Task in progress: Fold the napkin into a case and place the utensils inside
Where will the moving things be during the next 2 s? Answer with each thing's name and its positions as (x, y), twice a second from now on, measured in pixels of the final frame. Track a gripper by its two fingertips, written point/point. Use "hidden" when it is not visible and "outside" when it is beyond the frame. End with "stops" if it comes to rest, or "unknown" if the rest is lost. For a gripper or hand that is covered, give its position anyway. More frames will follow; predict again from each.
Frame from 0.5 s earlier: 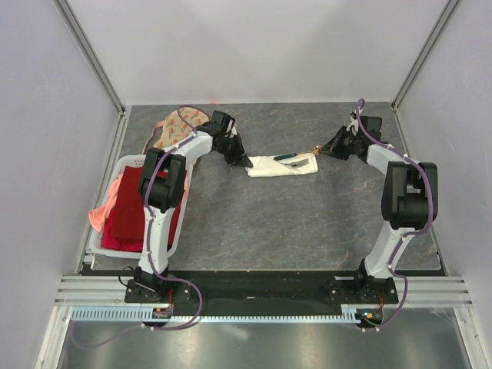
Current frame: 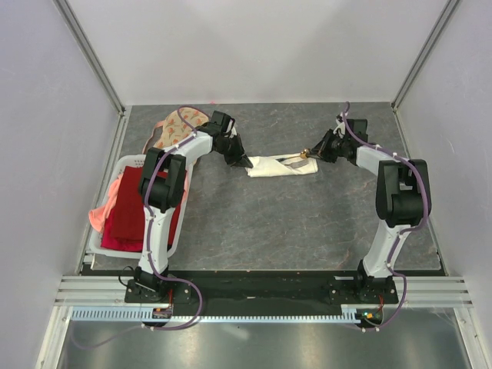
robot's left gripper: (252, 166)/(252, 166) (252, 166)/(252, 166) (251, 165)/(253, 164) (247, 163)/(251, 160) (267, 191)/(275, 191)
robot's right gripper: (308, 155)/(308, 155) (298, 157)/(298, 157) (296, 160)/(304, 165) (306, 148)/(321, 154) (306, 162)/(327, 167)

